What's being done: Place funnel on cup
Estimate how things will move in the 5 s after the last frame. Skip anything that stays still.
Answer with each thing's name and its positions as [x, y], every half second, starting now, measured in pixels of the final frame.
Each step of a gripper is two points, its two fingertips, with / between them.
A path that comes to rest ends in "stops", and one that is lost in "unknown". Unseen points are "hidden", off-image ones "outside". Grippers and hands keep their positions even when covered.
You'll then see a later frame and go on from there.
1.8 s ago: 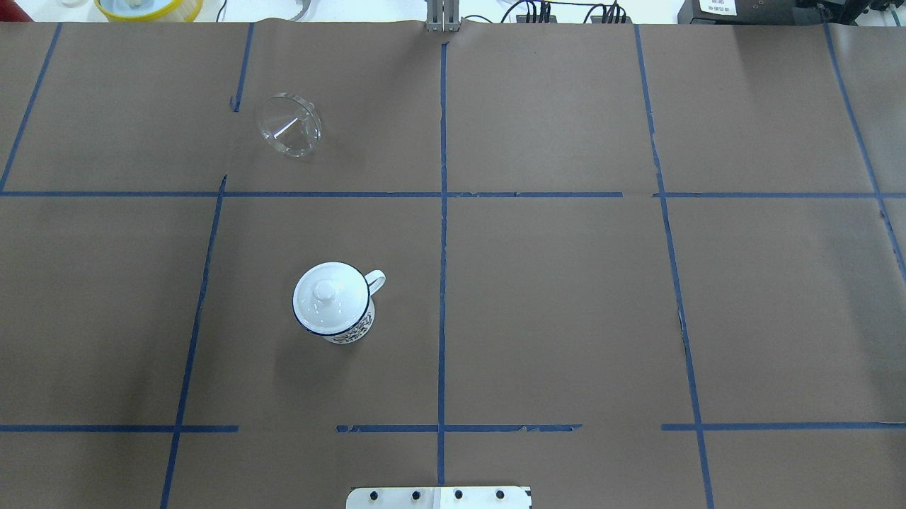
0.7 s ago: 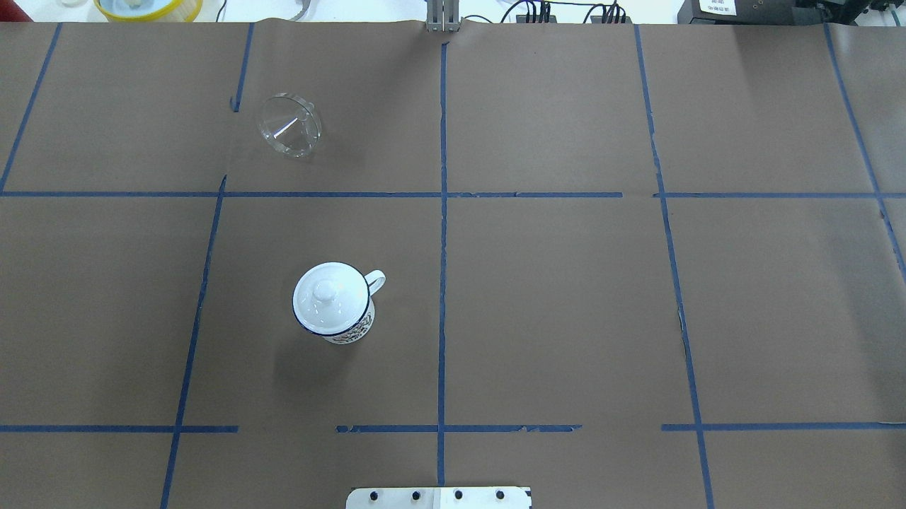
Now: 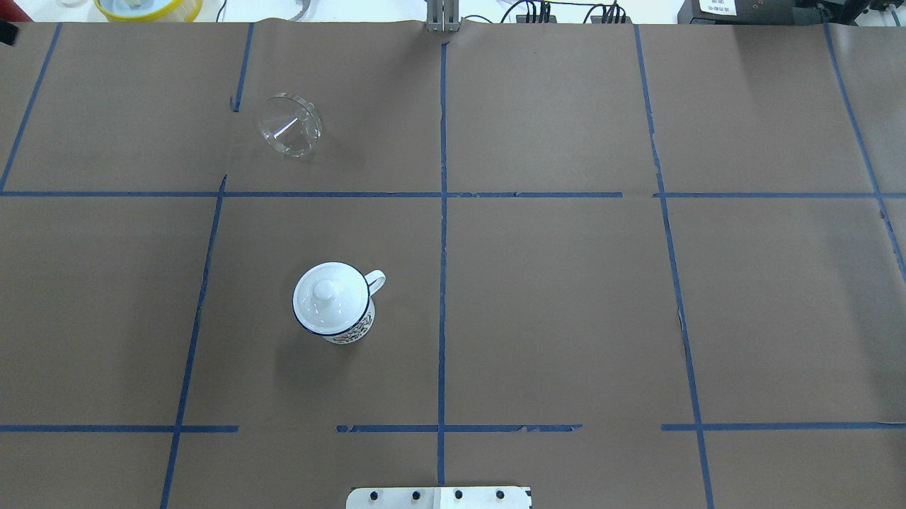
white round lid with knob: [330, 297] [330, 297] [330, 297] [330, 297] [330, 297] [330, 297] [330, 297] [330, 297] [330, 297] [330, 297] [310, 279]
robot's left gripper: outside/[23, 41] [189, 144]/[245, 144] [276, 213]/[338, 207] [293, 263]/[355, 258] [292, 277]/[354, 270] [294, 277]/[354, 271] [297, 279]/[350, 273] [302, 280]/[345, 276] [303, 285]/[346, 280] [312, 292]/[343, 288] [303, 278]/[327, 277]

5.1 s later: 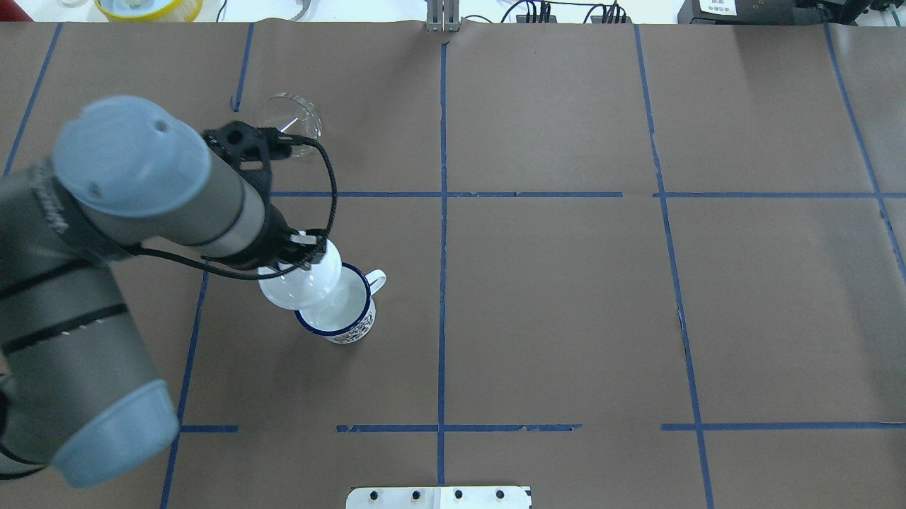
white round lid with knob: [299, 270] [178, 246] [206, 258] [234, 293] [244, 308] stops
robot's left gripper: [278, 262]/[303, 261] [146, 231]/[171, 238] [188, 244]/[208, 249] [224, 291]/[243, 296] [229, 300]/[249, 305] [212, 273]/[263, 281] [239, 199]/[290, 178] [283, 160]/[311, 118] [293, 132]/[306, 84] [290, 111]/[296, 64] [291, 93]/[294, 77]

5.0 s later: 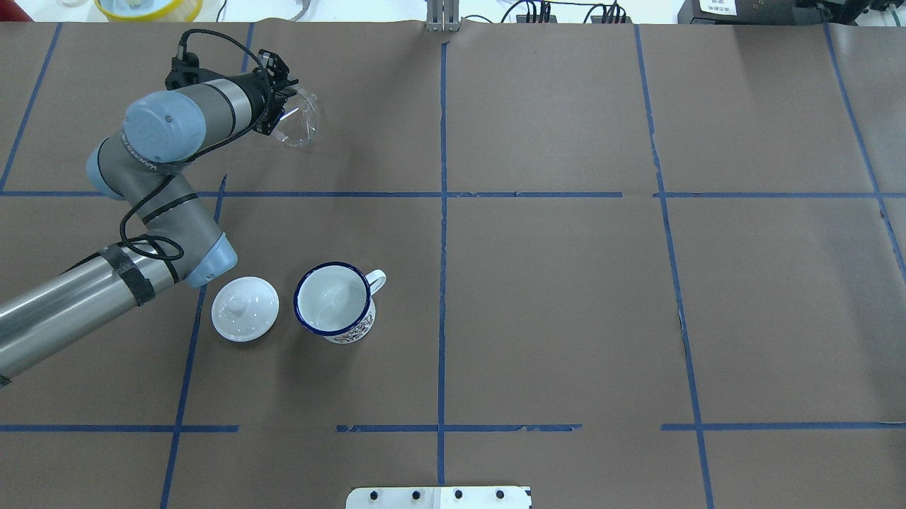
clear glass funnel: [292, 116] [308, 106] [324, 96] [325, 119] [311, 178] [292, 235] hidden hidden hidden [330, 293] [330, 294]
robot's left gripper: [291, 92]/[293, 77] [289, 80]/[290, 78] [311, 59]/[311, 57] [334, 61]/[335, 59] [338, 116]/[339, 114] [325, 208]/[327, 207] [337, 235]/[339, 235] [354, 260]/[356, 259] [359, 278]/[361, 277] stops

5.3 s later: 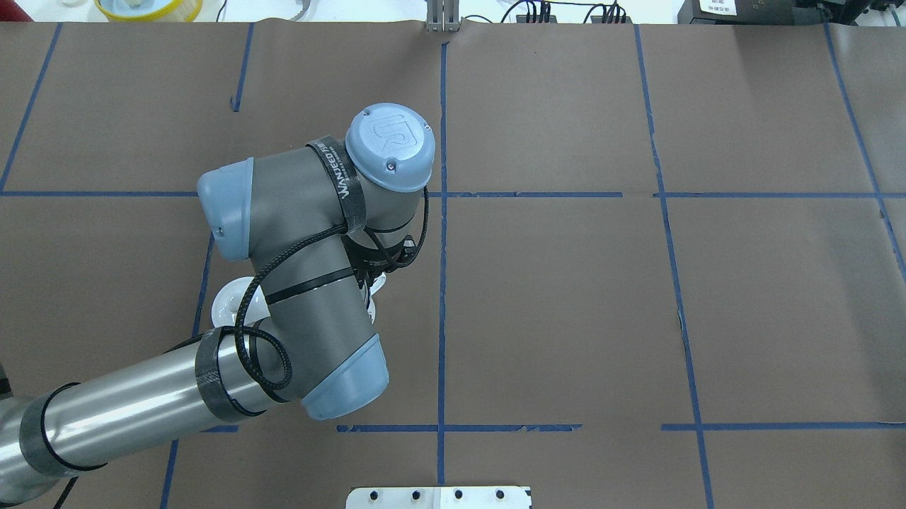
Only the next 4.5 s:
robot's left gripper: [361, 283]/[363, 282] [323, 281]/[377, 270] [198, 210]/[267, 213] outside/[11, 156] outside outside stops

